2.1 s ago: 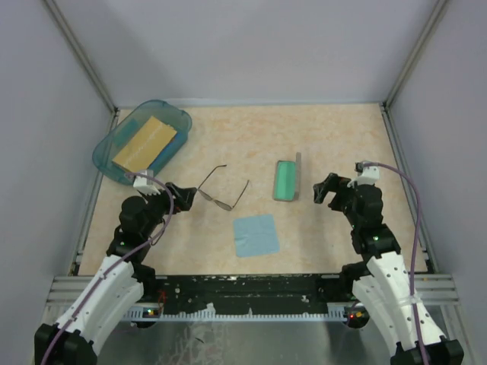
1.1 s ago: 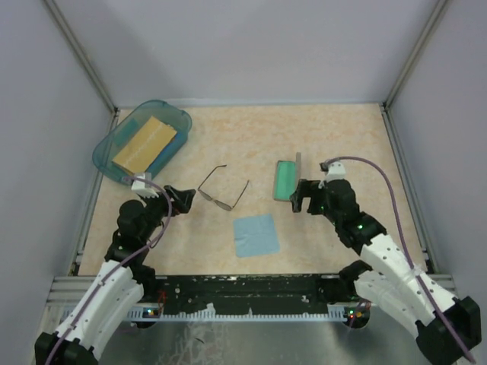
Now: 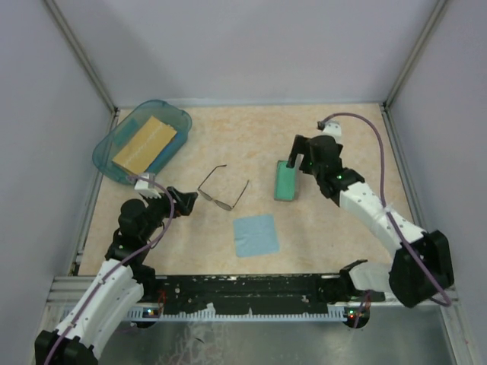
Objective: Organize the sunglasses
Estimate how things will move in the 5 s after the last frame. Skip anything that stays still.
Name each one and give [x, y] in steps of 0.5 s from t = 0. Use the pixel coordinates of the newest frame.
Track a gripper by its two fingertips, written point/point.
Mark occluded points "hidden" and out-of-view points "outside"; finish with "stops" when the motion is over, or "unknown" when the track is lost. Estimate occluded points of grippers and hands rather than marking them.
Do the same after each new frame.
green-lined glasses case: [287, 179] [287, 179] [287, 180] [284, 182] [280, 184] [277, 184] stops
robot's left gripper: [177, 194]/[196, 193] [177, 194]/[197, 194] [177, 193]/[196, 193] [177, 194]/[197, 194] [177, 193]/[196, 193] [176, 193]/[196, 193] [177, 193]/[196, 194] [179, 194]/[198, 196] [188, 204]/[205, 208] [209, 220]/[227, 225] [221, 218]/[237, 222]
robot's right gripper: [290, 156]/[317, 161] [279, 156]/[304, 160] [272, 157]/[296, 159] [261, 163]/[284, 161] [249, 164]/[271, 158] [240, 170]/[261, 162] [236, 174]/[256, 165] [237, 165]/[259, 156] [259, 174]/[283, 168] [266, 205]/[285, 199] [273, 214]/[283, 211]

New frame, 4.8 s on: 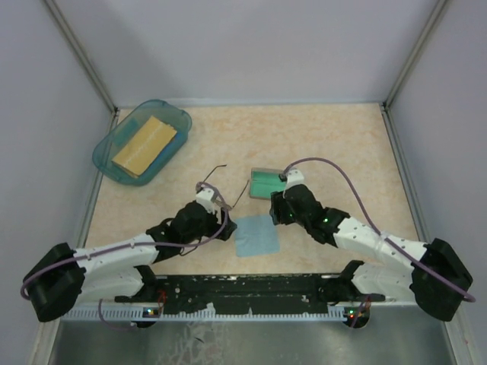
robot's left gripper: [218, 220]/[236, 225] [226, 216]/[237, 219] [229, 218]/[237, 220] [233, 218]/[238, 219] [235, 219]/[237, 220] stops
robot's right gripper: [271, 211]/[283, 208] [271, 214]/[279, 212] [270, 215]/[278, 212] [270, 215]/[278, 212] [270, 215]/[278, 212] [270, 217]/[278, 215] [266, 216]/[274, 214] [265, 214]/[269, 212] [267, 214]/[268, 214] [266, 212]/[266, 212] [267, 210]/[267, 210]

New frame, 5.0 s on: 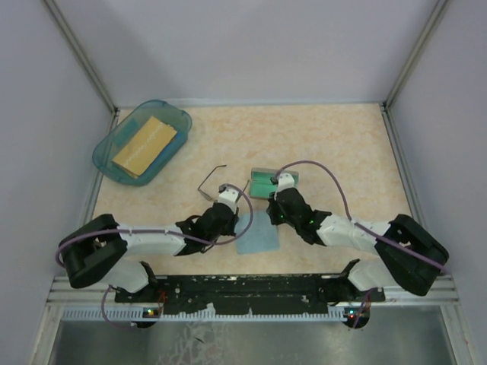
light blue cleaning cloth: [256, 233] [257, 233] [257, 235] [258, 238] [258, 240] stops
robot's left gripper: [238, 218]/[238, 218] [239, 221]/[239, 221] [242, 225]/[242, 225] [239, 226]/[239, 226] [241, 231]/[241, 231] [241, 233]/[241, 233] [240, 234]/[240, 234] [240, 235]/[240, 235] [239, 236]/[240, 236] stops
robot's right gripper: [267, 210]/[268, 210] [269, 213]/[270, 213] [271, 220]/[271, 220] [273, 226]/[273, 226] [273, 227]/[273, 227] [275, 233]/[275, 233] stops

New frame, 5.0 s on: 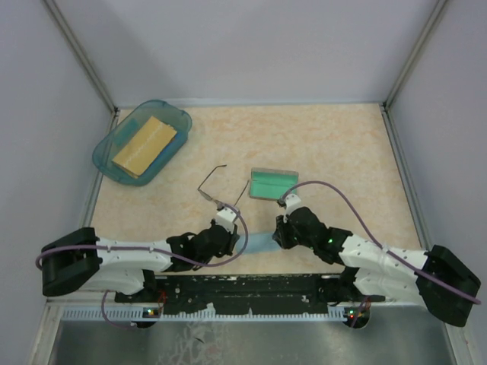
light blue cleaning cloth: [258, 243] [258, 243] [258, 243] [258, 243] [258, 243] [258, 243] [258, 243] [258, 243] [258, 243] [259, 239] [263, 224]
robot's left gripper: [236, 234]/[239, 236] [229, 230]/[241, 236] [224, 231]/[239, 239] [228, 232]/[242, 239] [230, 233]/[243, 239] [233, 233]/[243, 238] [235, 234]/[242, 237] [235, 234]/[241, 236] [237, 235]/[237, 235] [241, 230]/[241, 230] [244, 215]/[244, 215]
robot's right gripper: [273, 236]/[275, 235] [273, 234]/[280, 231] [276, 231]/[286, 228] [273, 229]/[282, 226] [270, 230]/[278, 227] [270, 229]/[276, 227] [271, 229]/[275, 227] [272, 228]/[274, 227] [272, 228]/[272, 228] [274, 223]/[274, 223] [280, 210]/[281, 210]

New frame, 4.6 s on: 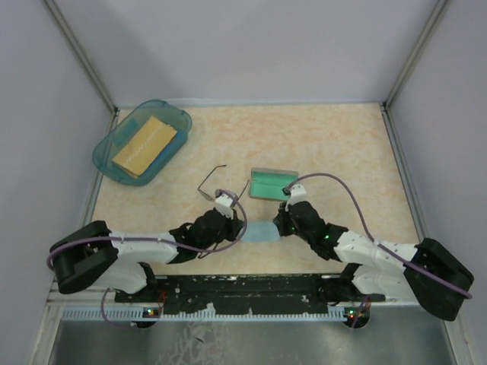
light blue cleaning cloth: [260, 232] [264, 221] [268, 209] [271, 199] [271, 196] [271, 194] stops
robot's left gripper: [244, 222]/[244, 222] [245, 212]/[245, 212] [252, 194]/[252, 194] [255, 189]/[255, 189] [254, 184]/[254, 184] [255, 181]/[255, 181] stops
robot's right gripper: [274, 219]/[275, 219] [283, 207]/[283, 207] [289, 201]/[289, 201] [292, 192]/[292, 192] [291, 188]/[291, 188] [291, 187]/[291, 187] [292, 183]/[292, 183] stops

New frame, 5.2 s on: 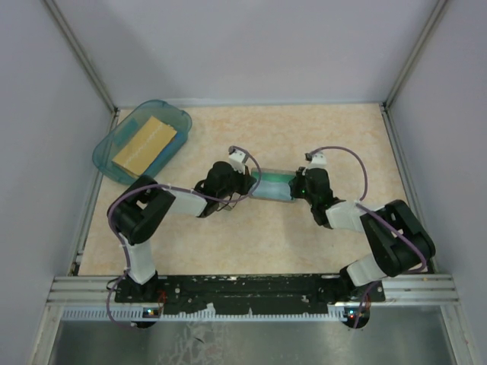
robot's left gripper: [255, 179]/[255, 179] [256, 178]/[256, 178] [255, 177]/[258, 178] [251, 175]/[260, 179] [247, 177]/[257, 181] [239, 178]/[249, 182] [208, 188]/[229, 193] [198, 196]/[219, 199] [195, 196]/[217, 198] [192, 198]/[215, 199] [190, 181]/[213, 180]
robot's right gripper: [291, 181]/[291, 181] [291, 181]/[291, 181] [289, 181]/[292, 182] [290, 181]/[293, 181] [291, 178]/[297, 179] [289, 180]/[300, 181] [292, 191]/[309, 191] [278, 203]/[295, 201] [261, 201]/[277, 197] [255, 201]/[270, 196] [237, 194]/[252, 190]

